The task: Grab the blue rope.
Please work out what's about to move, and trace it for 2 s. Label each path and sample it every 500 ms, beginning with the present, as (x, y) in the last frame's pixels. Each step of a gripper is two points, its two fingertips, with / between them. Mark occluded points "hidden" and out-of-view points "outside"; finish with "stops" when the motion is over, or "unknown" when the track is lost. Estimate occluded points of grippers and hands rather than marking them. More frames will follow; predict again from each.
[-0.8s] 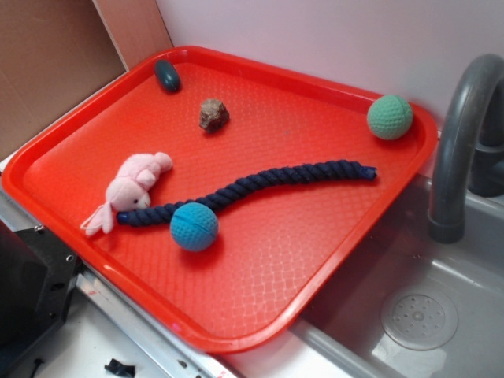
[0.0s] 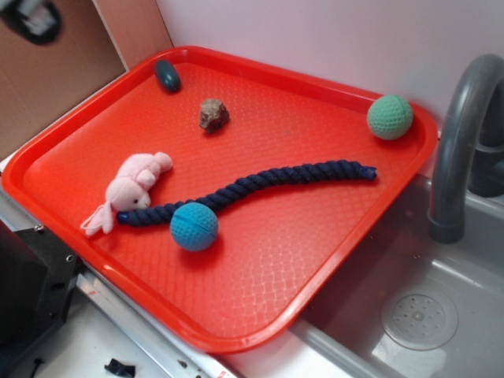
robot's right gripper: outside/(52, 9) (160, 32)/(200, 57) (240, 107)/(276, 138) (272, 150)/(302, 185) (292, 160)/(311, 186)

